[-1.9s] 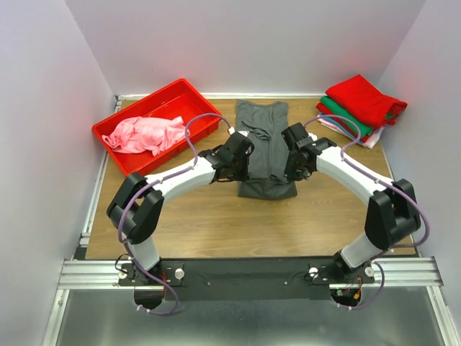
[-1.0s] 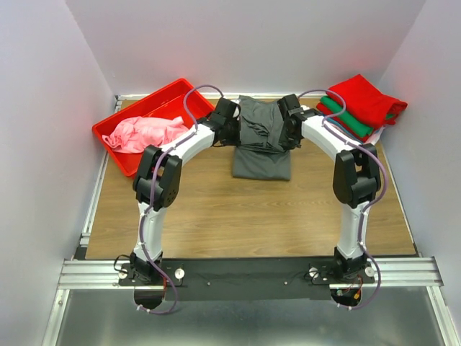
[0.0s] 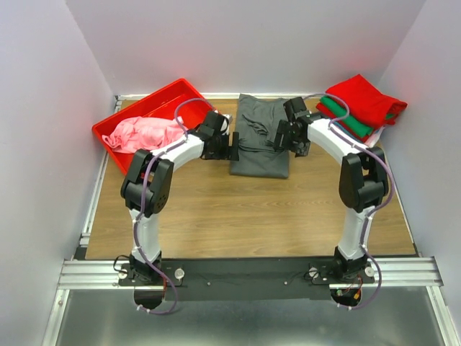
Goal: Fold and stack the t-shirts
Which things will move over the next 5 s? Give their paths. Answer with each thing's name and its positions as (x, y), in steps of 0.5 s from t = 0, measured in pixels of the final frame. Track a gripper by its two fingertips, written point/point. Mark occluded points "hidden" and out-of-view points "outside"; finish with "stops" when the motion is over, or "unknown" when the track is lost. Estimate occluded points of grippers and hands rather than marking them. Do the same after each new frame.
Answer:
dark gray t-shirt: (261, 137) (261, 137) (261, 138) (261, 138) (260, 140) (264, 151) (270, 170) (272, 177) (274, 179) (275, 178) (272, 171)
robot's left gripper: (221, 158)/(238, 159) (223, 166)/(239, 167) (230, 171)/(244, 172) (235, 174)/(239, 175) (237, 175)/(237, 175) (241, 183)/(241, 183) (247, 192)/(247, 192) (250, 198)/(250, 198) (251, 187)/(251, 187) (246, 177)/(246, 177) (243, 165)/(243, 165)
robot's right gripper: (276, 151)/(294, 156) (278, 170)/(293, 174) (278, 174)/(289, 178) (282, 176)/(283, 176) (285, 171)/(285, 171) (294, 173)/(294, 173) (306, 186)/(306, 186) (310, 185)/(310, 185) (307, 170)/(307, 170) (301, 160)/(301, 160) (295, 148)/(295, 148)

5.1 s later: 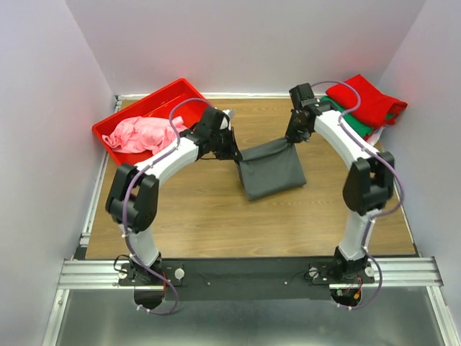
dark gray t-shirt: (271, 169) (269, 161) (269, 161) (269, 161) (269, 161) (270, 161) (272, 162) (271, 165) (272, 160) (285, 128) (304, 109)
robot's left gripper: (241, 157)/(242, 157) (229, 139)/(247, 137) (224, 164)/(242, 162) (231, 167)/(247, 165) (235, 170)/(247, 169) (241, 173)/(246, 172) (247, 173)/(247, 173) (246, 170)/(255, 169) (239, 166)/(257, 165) (228, 172)/(247, 171) (223, 177)/(241, 176)
robot's right gripper: (290, 141)/(290, 141) (280, 125)/(300, 132) (297, 138)/(315, 146) (292, 147)/(308, 153) (289, 152)/(303, 158) (286, 152)/(299, 157) (269, 156)/(281, 159) (269, 165)/(269, 165) (274, 154)/(274, 154) (283, 116)/(283, 116) (307, 90)/(307, 90)

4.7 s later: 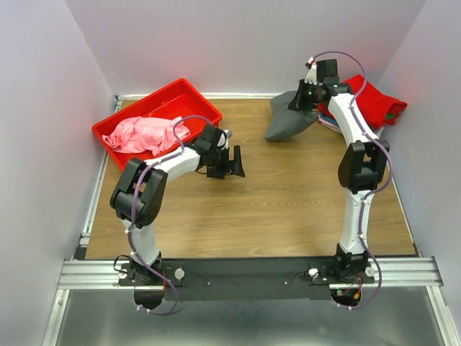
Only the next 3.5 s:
dark gray t-shirt: (290, 116) (313, 105) (336, 94) (355, 87) (359, 94) stops
robot's left gripper: (225, 177)/(244, 175) (221, 178)/(240, 177) (220, 179)/(239, 177) (219, 179)/(238, 177) (219, 175)/(238, 173) (214, 160)/(234, 159) (203, 152)/(224, 150) (192, 151)/(213, 148)
robot's right gripper: (291, 108)/(291, 108) (315, 81)/(315, 81) (349, 72)/(349, 72) (360, 81)/(360, 81) (370, 85)/(388, 98) (374, 92)/(395, 105) (303, 126)/(326, 131) (299, 152)/(322, 156)

